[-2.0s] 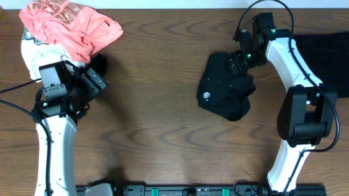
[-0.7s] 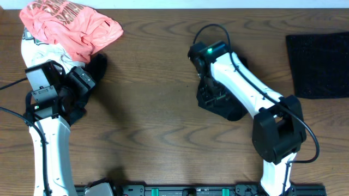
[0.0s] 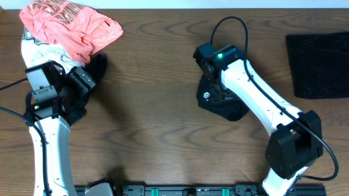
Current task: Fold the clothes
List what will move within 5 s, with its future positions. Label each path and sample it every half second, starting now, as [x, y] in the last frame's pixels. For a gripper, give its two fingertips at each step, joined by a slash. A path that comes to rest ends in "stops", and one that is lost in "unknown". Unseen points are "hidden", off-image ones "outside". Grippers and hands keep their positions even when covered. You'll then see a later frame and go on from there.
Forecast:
black shirt with white logo: [225, 87] [225, 87] [225, 87] [224, 87] [226, 86] [230, 86] [232, 89] stops
robot's left gripper: [67, 92]/[88, 75] [67, 92]/[88, 75] [68, 93]/[89, 75] [68, 93]/[89, 75] [68, 93]/[89, 75] [68, 93]/[89, 75] [68, 93]/[89, 76] [68, 94]/[89, 76] [76, 92]/[97, 76] [103, 90]/[126, 79] [143, 90]/[164, 85]
robot's right gripper: [225, 98]/[239, 96] [229, 106]/[238, 105] [232, 109]/[247, 108] [226, 101]/[238, 101] [235, 104]/[235, 104] [253, 93]/[253, 93] [247, 104]/[273, 100] [238, 76]/[250, 74] [230, 87]/[240, 86] [231, 71]/[247, 69] [241, 64]/[267, 64]

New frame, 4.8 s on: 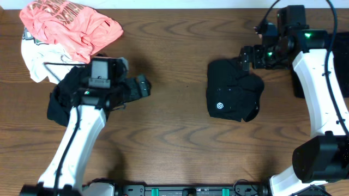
black shirt with white logo: [233, 90] [233, 90] [233, 90] [232, 88] [231, 85] [229, 80] [230, 77] [231, 77] [231, 77] [232, 73] [234, 60]
robot's left gripper: [127, 91]/[150, 85] [163, 90]/[181, 87] [120, 73]/[136, 65] [108, 76]/[124, 66] [106, 76]/[123, 66] [106, 77]/[123, 67] stops
robot's right gripper: [238, 63]/[264, 62] [240, 66]/[266, 67] [236, 92]/[239, 92] [238, 113]/[238, 113] [246, 117]/[246, 117] [254, 84]/[254, 84] [257, 66]/[257, 66] [243, 61]/[245, 61] [223, 95]/[232, 97] [226, 94]/[242, 96] [242, 77]/[262, 71]

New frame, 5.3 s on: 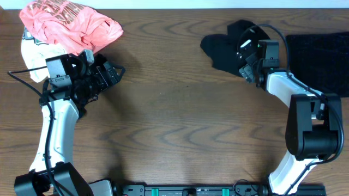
black shirt with white logo: [235, 48] [234, 47] [233, 47] [233, 47] [233, 46] [232, 44] [231, 47] [243, 47] [277, 43] [304, 40] [323, 38]
robot's right gripper: [248, 68]/[267, 54] [257, 56]/[283, 45] [220, 59]/[242, 60] [221, 60]/[231, 83] [233, 54]/[236, 77] [239, 50]/[241, 67] [238, 53]/[240, 57] [248, 47]/[251, 50] [284, 39]/[287, 42] [334, 42]/[337, 47] [345, 34]/[346, 38]

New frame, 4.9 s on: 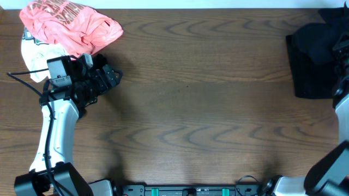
black shirt with white logo: [324, 37] [320, 47] [319, 55] [319, 57] stops
robot's right gripper: [348, 33]/outside [339, 50]/[341, 54] [341, 59]/[342, 63] outside outside outside [337, 61]/[337, 61] outside [334, 46]/[334, 46] [305, 57]/[305, 57] [311, 48]/[312, 48]

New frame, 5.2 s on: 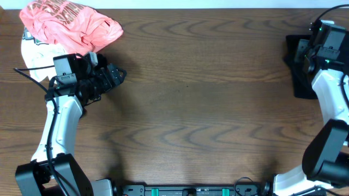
robot's left gripper: [106, 83]/[125, 72] [106, 83]/[125, 72] [106, 83]/[125, 72] [106, 83]/[125, 72] [106, 83]/[125, 72] [107, 83]/[125, 72] [114, 82]/[133, 73] [114, 81]/[133, 72] [110, 79]/[130, 70] [78, 84]/[106, 74] [77, 99]/[105, 87]
robot's right gripper: [305, 45]/[322, 47] [309, 40]/[324, 41] [312, 41]/[324, 42] [315, 39]/[322, 39] [319, 34]/[319, 34] [321, 30]/[321, 30] [324, 25]/[325, 25] [317, 18]/[346, 28] [302, 16]/[335, 21] [287, 52]/[322, 57] [279, 81]/[312, 88]

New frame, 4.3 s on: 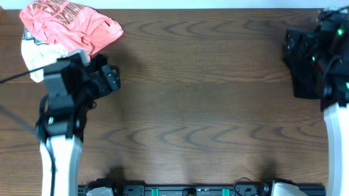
robot's left gripper: [91, 77]/[116, 69] [74, 93]/[103, 81] [77, 102]/[105, 90] [83, 102]/[111, 91] stops
robot's right gripper: [288, 33]/[323, 37] [281, 74]/[314, 80] [279, 82]/[312, 89] [279, 82]/[312, 89] [281, 83]/[315, 90] [284, 94]/[322, 98] [293, 85]/[334, 86] [262, 92]/[299, 84] [253, 105]/[286, 99] [248, 110]/[279, 104] [250, 111]/[280, 106]

